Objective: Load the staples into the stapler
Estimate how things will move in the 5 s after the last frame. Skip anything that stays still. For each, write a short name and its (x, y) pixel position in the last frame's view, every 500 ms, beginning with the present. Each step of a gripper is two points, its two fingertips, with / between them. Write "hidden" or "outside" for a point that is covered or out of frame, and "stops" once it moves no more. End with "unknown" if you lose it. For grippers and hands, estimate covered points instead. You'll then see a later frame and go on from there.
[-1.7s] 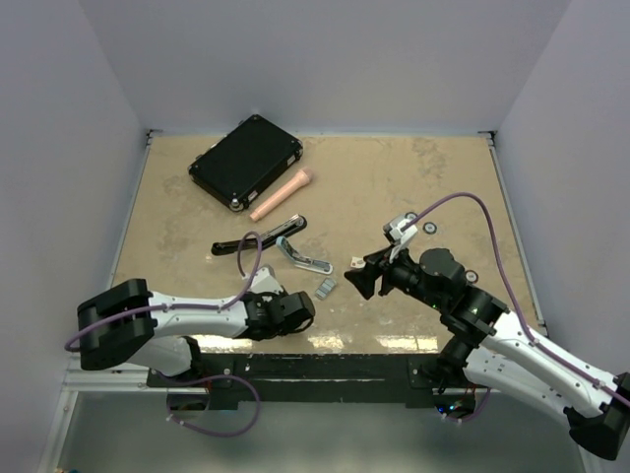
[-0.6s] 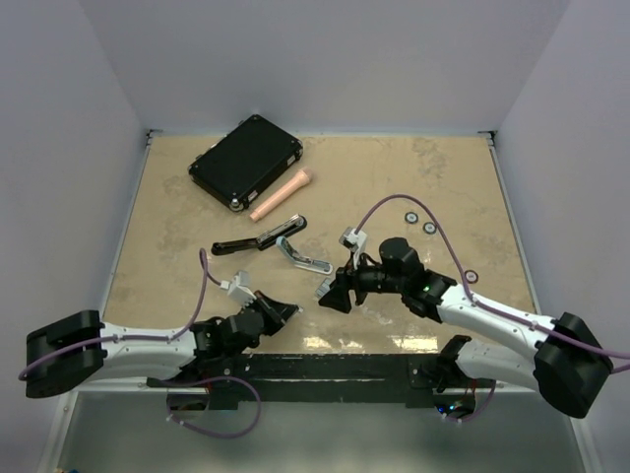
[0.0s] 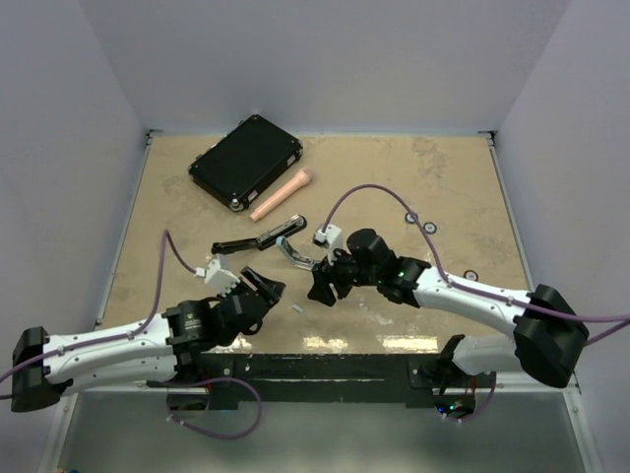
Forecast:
small staple strip: (298, 309) hidden hidden hidden hidden hidden (328, 243) (335, 235) stops
robot's left gripper: (268, 296)/(282, 283) (219, 253)/(240, 236) (198, 235)/(224, 222) (218, 221)/(249, 213) (231, 217)/(263, 211) (227, 210)/(256, 203) (296, 221)/(316, 217) (326, 227)/(333, 222) (336, 234)/(341, 229) stops
robot's right gripper: (308, 296)/(319, 281) (285, 313)/(296, 297) (290, 311)/(298, 300) (294, 314)/(300, 305) (297, 313)/(299, 310) (313, 284)/(315, 281) (328, 246)/(330, 243) (330, 232)/(333, 228) (329, 231)/(332, 228) (329, 236)/(331, 232) (327, 237)/(331, 232)

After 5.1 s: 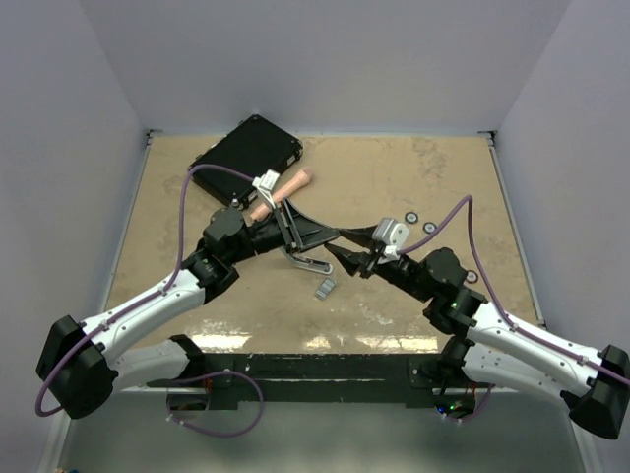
small staple strip: (338, 234) hidden hidden hidden hidden (354, 298) stops
robot's left gripper: (336, 235)/(338, 232) (333, 246)/(341, 246) (344, 286)/(352, 290) (351, 291)/(361, 298) (355, 287)/(369, 297) (333, 250)/(356, 259) (251, 217)/(283, 217) (195, 220)/(233, 214) (182, 223)/(220, 215) stops
robot's right gripper: (324, 244)/(333, 229) (351, 246)/(375, 223) (378, 240)/(406, 226) (377, 243)/(404, 230) (376, 243)/(404, 230) (374, 231)/(407, 218) (334, 245)/(364, 227) (337, 286)/(351, 272) (345, 291)/(352, 283) (337, 285)/(345, 277) (348, 299)/(361, 289)

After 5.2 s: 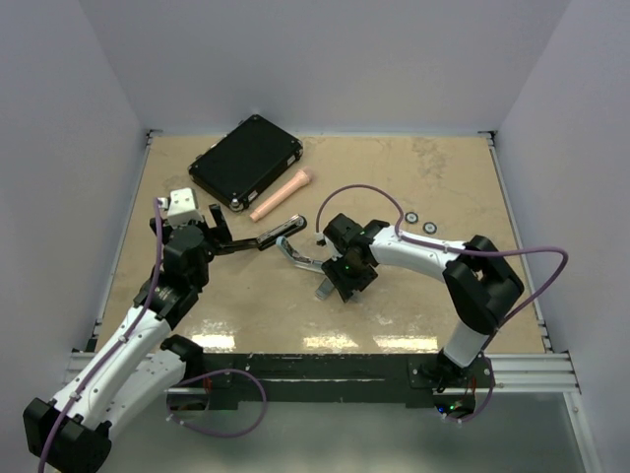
robot's right gripper: (345, 299)/(359, 289) (345, 304)/(357, 295) (347, 305)/(357, 298) (347, 301)/(355, 296) (349, 301)/(356, 296) (348, 303)/(354, 299) (343, 293)/(346, 291) (319, 261)/(321, 258) (320, 257)/(321, 253) (315, 259)/(316, 256) (313, 260)/(314, 257)

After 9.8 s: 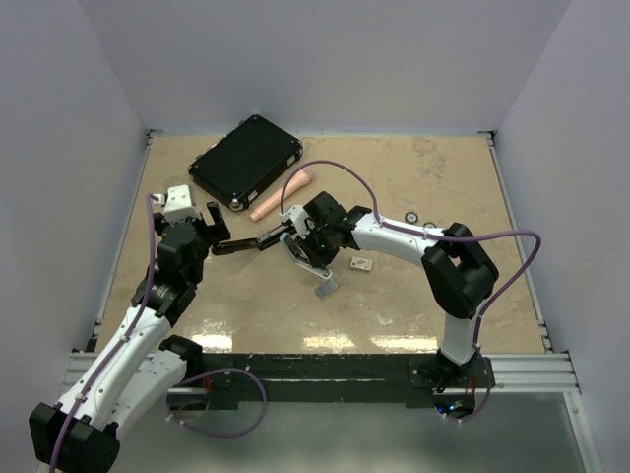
robot's left gripper: (183, 219)/(218, 212) (183, 219)/(218, 212) (183, 219)/(218, 212) (183, 219)/(218, 212) (183, 219)/(218, 212) (183, 219)/(218, 212) (183, 219)/(218, 212) (183, 219)/(219, 212) (183, 219)/(219, 212) (184, 219)/(219, 212) (214, 214)/(248, 217)
robot's right gripper: (314, 264)/(316, 261) (314, 264)/(316, 261) (314, 264)/(316, 261) (314, 265)/(317, 261) (313, 266)/(318, 259) (314, 270)/(320, 261) (307, 259)/(317, 247) (306, 255)/(318, 242) (310, 261)/(321, 249) stops

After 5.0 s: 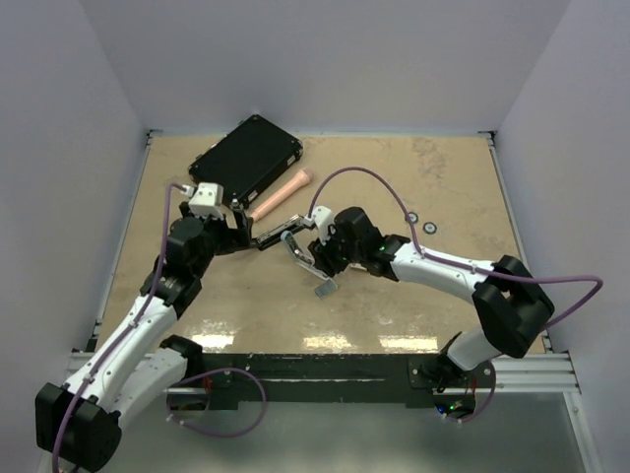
robot's left gripper: (217, 214)/(251, 218) (242, 219)/(271, 227) (252, 223)/(280, 232) (262, 226)/(288, 235) (266, 228)/(292, 236) (267, 230)/(293, 239) (270, 227)/(296, 236) (275, 225)/(298, 234) (290, 227)/(299, 232) (306, 236)/(314, 240) (292, 237)/(304, 241)
robot's right gripper: (316, 265)/(324, 254) (314, 268)/(323, 260) (319, 271)/(329, 263) (320, 273)/(328, 268) (315, 270)/(321, 265) (318, 277)/(325, 272) (319, 276)/(324, 273) (319, 275)/(323, 272) (320, 275)/(323, 272) (312, 264)/(315, 260) (311, 262)/(314, 259)

